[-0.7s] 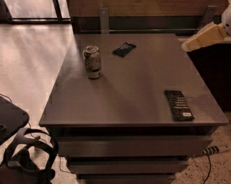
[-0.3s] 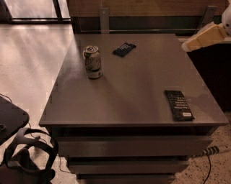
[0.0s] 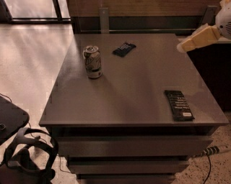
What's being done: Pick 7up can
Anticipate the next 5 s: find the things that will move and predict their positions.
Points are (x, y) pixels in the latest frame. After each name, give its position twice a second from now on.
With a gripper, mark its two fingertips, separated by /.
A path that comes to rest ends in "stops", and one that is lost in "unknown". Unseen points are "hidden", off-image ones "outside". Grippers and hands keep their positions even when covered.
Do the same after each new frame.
robot gripper: (179, 48)/(222, 3) (159, 56)/(191, 17) (142, 64)/(167, 32) (131, 70)/(153, 42) (122, 71)/(142, 45) (114, 71)/(135, 44) (111, 71)/(130, 44) (106, 73)/(122, 45) (100, 75)/(114, 47) (95, 77)/(106, 47) (89, 75)/(100, 45)

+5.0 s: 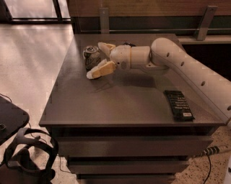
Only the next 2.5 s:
7up soda can: (93, 63) (91, 63) (90, 64) (89, 64) (88, 57) (88, 50)
robot gripper: (89, 75)/(100, 45) (86, 70)/(95, 48) (84, 65)/(91, 51) (82, 65)/(90, 51) (82, 59)/(88, 44) (82, 53)/(88, 37)

